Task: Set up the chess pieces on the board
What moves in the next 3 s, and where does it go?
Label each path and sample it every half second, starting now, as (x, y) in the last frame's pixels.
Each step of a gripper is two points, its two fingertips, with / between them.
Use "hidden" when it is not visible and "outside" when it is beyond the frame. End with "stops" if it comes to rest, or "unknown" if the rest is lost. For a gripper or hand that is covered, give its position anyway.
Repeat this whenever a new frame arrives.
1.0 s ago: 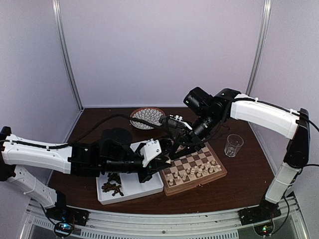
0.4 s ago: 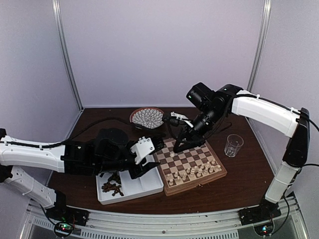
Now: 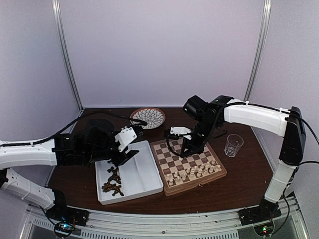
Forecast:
white chess pawn: (181, 158) (181, 167) (183, 171) (182, 172) stops
robot's left gripper: (131, 140)/(138, 152) (129, 140)/(135, 152) (128, 140)/(135, 152) (128, 140)/(135, 152) (128, 140)/(135, 152) (128, 140)/(135, 152) (125, 133)/(135, 148)
robot's right gripper: (182, 157)/(182, 155) (181, 164)/(181, 162) (183, 168)/(183, 167) (182, 171)/(182, 169) (183, 172)/(183, 170) (182, 174)/(182, 170) (197, 145)/(198, 139)

